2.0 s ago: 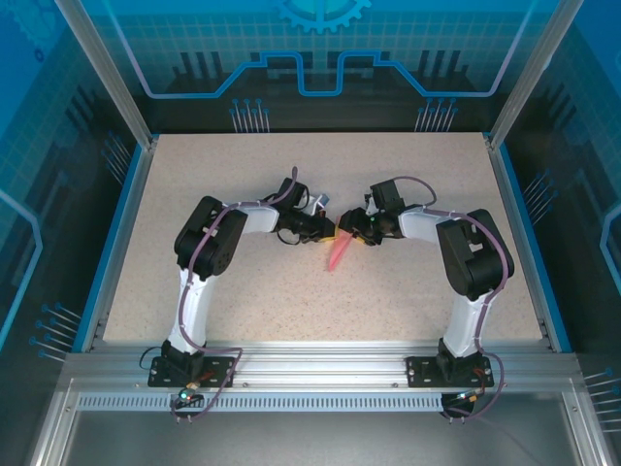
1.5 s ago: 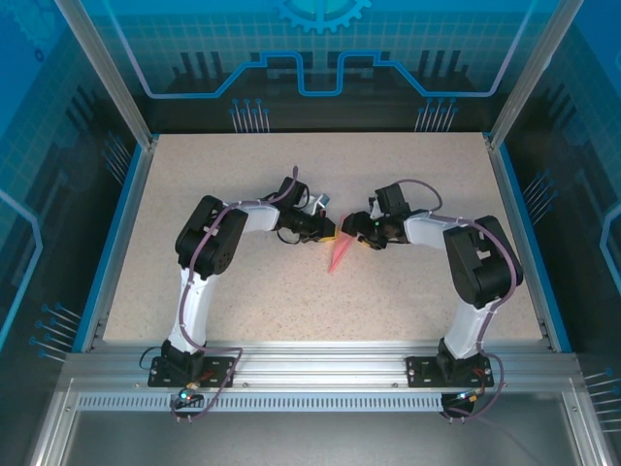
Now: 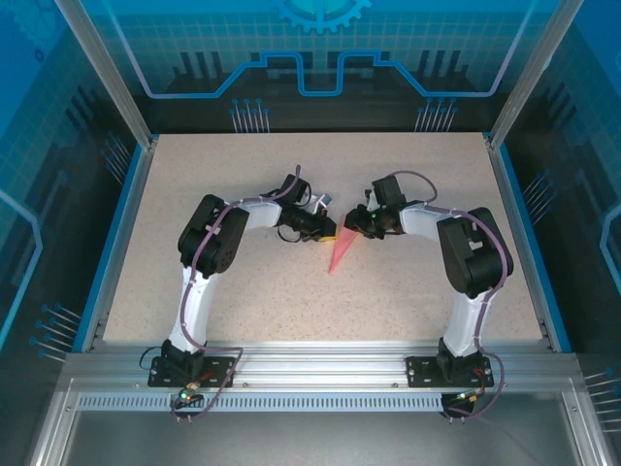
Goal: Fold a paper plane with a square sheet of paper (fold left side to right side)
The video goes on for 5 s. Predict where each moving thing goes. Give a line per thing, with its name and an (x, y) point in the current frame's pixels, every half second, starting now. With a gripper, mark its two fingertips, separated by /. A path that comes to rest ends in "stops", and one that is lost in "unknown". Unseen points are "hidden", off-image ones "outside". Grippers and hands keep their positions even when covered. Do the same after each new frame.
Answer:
robot's left gripper: (338, 238)/(338, 238) (337, 238)/(340, 236) (326, 233)/(331, 231) (346, 255)/(352, 254) (341, 257)/(348, 256) (339, 258)/(345, 257) (337, 259)/(344, 258) (334, 259)/(334, 259) stops
robot's right gripper: (346, 225)/(353, 229) (347, 228)/(354, 231) (347, 228)/(354, 232) (347, 228)/(354, 232) (347, 228)/(354, 232) (347, 229)/(354, 232) (347, 228)/(354, 232) (347, 228)/(353, 231) (348, 236)/(349, 236) (336, 238)/(336, 238) (335, 242)/(335, 242)

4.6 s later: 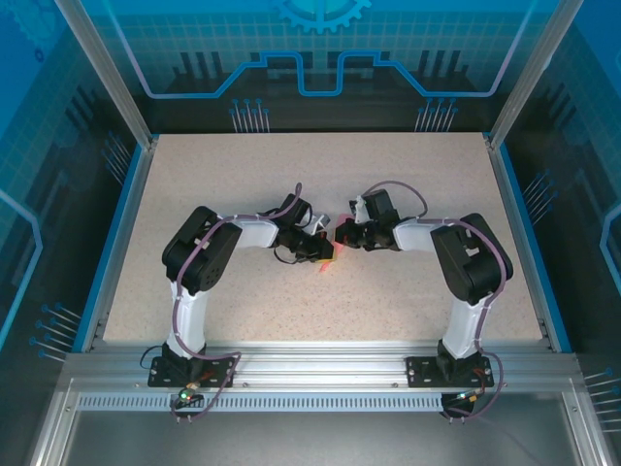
robot's right gripper: (335, 238)/(335, 238) (336, 242)/(336, 242) (337, 240)/(337, 240) (351, 230)/(351, 230) (363, 221)/(363, 221) (374, 208)/(374, 208) (336, 234)/(336, 235) (335, 240)/(336, 240) stops

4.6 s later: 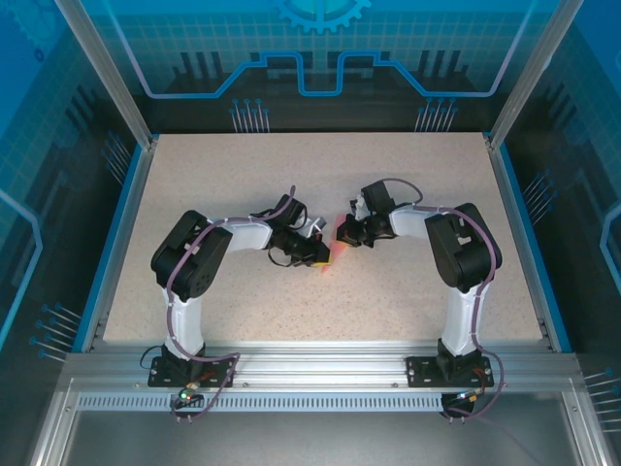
pink folded paper plane: (343, 237) (343, 237) (343, 237) (343, 237) (343, 238) (343, 238) (343, 238) (343, 238) (321, 243) (320, 250) (329, 255)
robot's left gripper: (331, 263)/(331, 263) (330, 267)/(330, 267) (328, 267)/(328, 267) (324, 267)/(324, 267) (312, 273)/(312, 273) (307, 253)/(316, 251) (290, 230)/(308, 227) (283, 232)/(302, 228) (269, 223)/(291, 218) (262, 224)/(286, 218) (262, 224)/(286, 218)
robot's right gripper: (337, 240)/(337, 240) (337, 240)/(337, 240) (338, 240)/(338, 240) (339, 241)/(339, 241) (338, 240)/(338, 240) (341, 219)/(352, 223) (331, 236)/(351, 243) (343, 244)/(346, 245) (325, 237)/(325, 237) (335, 259)/(335, 259) (343, 257)/(355, 258)

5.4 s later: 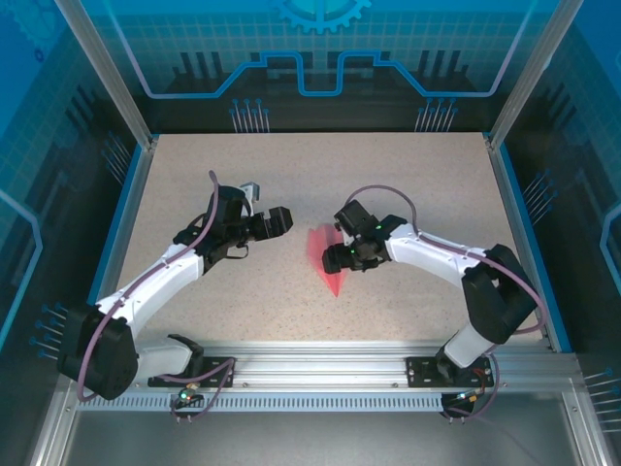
pink folded paper plane: (328, 255) (328, 255) (330, 253) (331, 217) (344, 205) stops
robot's left gripper: (261, 224)/(288, 218) (260, 224)/(288, 218) (259, 224)/(287, 217) (259, 224)/(287, 217) (258, 226)/(286, 220) (258, 227)/(286, 220) (258, 227)/(286, 220) (259, 224)/(287, 217) (254, 219)/(282, 209) (229, 208)/(258, 196) (183, 217)/(219, 206)
robot's right gripper: (330, 266)/(354, 263) (320, 270)/(340, 266) (333, 269)/(336, 268) (335, 227)/(335, 227) (346, 217)/(347, 217) (346, 222)/(351, 221) (344, 220)/(347, 219) (344, 219)/(349, 219) (342, 213)/(353, 212) (364, 206)/(393, 202) (414, 229)/(450, 231)

